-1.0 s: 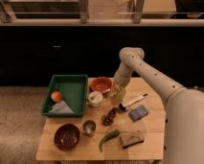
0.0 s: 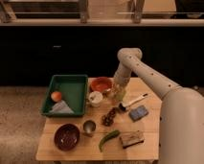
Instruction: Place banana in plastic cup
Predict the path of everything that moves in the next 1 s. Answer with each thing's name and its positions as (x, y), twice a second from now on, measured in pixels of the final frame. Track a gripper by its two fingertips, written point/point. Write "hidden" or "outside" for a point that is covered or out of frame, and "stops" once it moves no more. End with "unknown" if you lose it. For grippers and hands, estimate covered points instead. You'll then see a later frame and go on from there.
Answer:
robot's right gripper: (117, 95)/(113, 92) (123, 98)/(109, 89) (124, 98)/(108, 88)

